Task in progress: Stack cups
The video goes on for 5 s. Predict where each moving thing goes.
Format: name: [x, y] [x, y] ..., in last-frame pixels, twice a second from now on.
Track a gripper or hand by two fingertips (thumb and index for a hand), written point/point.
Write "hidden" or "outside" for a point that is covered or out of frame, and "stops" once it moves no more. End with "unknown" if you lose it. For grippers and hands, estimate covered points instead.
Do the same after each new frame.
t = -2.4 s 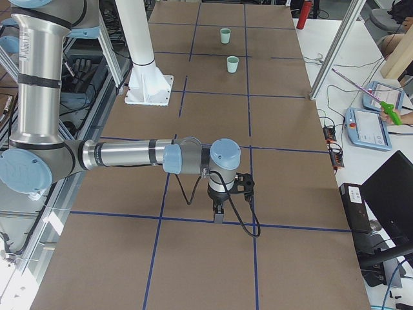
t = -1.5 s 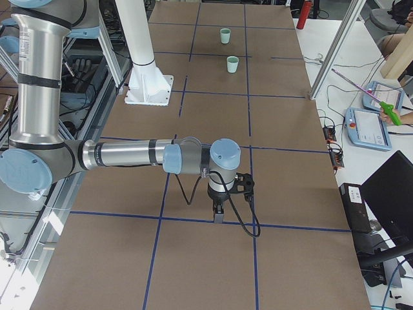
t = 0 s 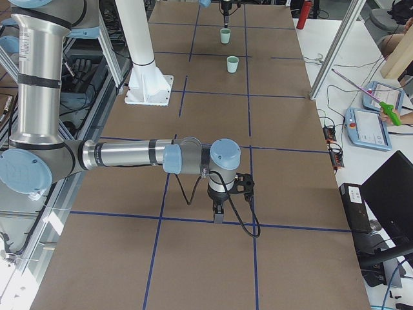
pale green cup: [225, 36] [225, 36] [225, 36] [225, 35] [224, 32] [228, 26] [232, 27] [234, 43] [234, 50] [233, 53] [233, 54]
right gripper: [226, 29]/[226, 25] [225, 31]/[225, 28] [224, 33]/[225, 30] [224, 33]/[224, 31] [223, 30]/[224, 29] [227, 23]/[228, 22] [232, 24]/[232, 23] [233, 40]/[234, 39] [234, 47]/[234, 45] [233, 50]/[233, 48] [232, 51]/[233, 50]
human hand: [385, 112]/[381, 114] [388, 109]/[385, 108] [390, 107]/[389, 103] [404, 103]/[403, 99] outside outside outside outside outside outside outside

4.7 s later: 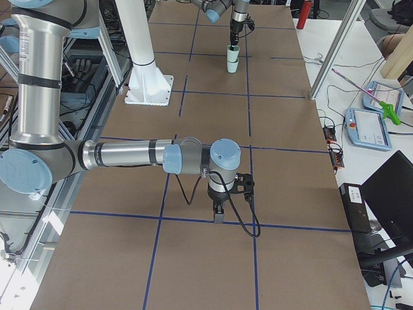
pale green cup: [233, 54] [233, 54] [234, 55] [233, 57] [233, 60] stops
right gripper: [232, 51]/[233, 50] [232, 51]/[233, 49] [233, 51]/[233, 48] [237, 44]/[236, 40] [241, 37]/[239, 32] [244, 33]/[241, 28] outside outside outside outside outside
human hand: outside outside outside outside outside outside [386, 107]/[381, 102] [385, 109]/[379, 106] [385, 110]/[379, 112] stops

